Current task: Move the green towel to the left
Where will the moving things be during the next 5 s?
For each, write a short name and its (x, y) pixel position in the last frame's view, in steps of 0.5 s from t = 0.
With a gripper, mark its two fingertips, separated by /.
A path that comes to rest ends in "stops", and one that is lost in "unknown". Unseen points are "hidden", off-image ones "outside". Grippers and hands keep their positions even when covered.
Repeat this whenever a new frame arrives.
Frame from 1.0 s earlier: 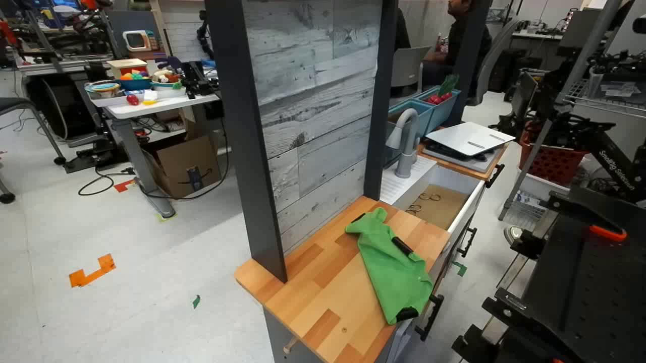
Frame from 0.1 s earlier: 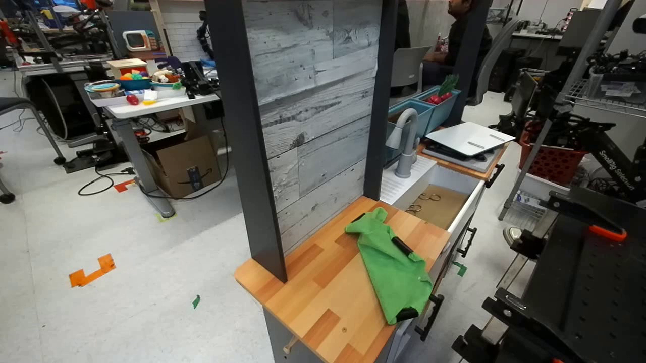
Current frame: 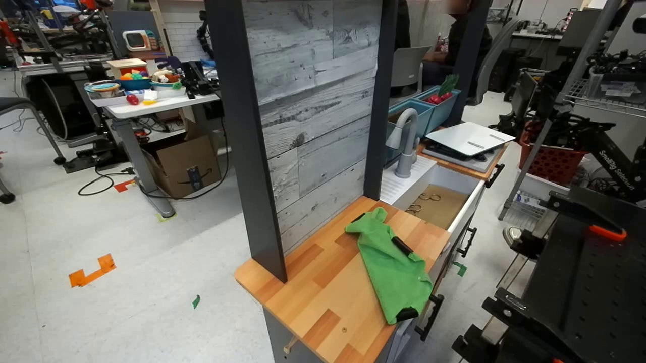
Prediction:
green towel: (390, 267) (390, 267) (390, 267) (390, 267) (390, 267) (390, 267) (390, 267) (389, 267) (389, 268) (387, 269) (363, 287)
gripper: outside (498, 130)/(468, 143) (484, 175)/(452, 192) (467, 170)/(432, 187) (425, 190)/(392, 208) (399, 209)/(380, 236) (380, 221)/(375, 252) (394, 223)/(398, 253) (386, 225)/(392, 256) (379, 241)/(386, 274) (361, 250)/(368, 285)

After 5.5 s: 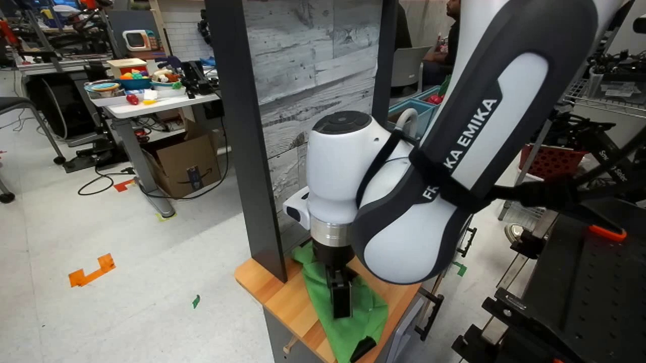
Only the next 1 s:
gripper: (330, 267)/(337, 306) (325, 262)/(325, 302) (348, 225)/(338, 265)

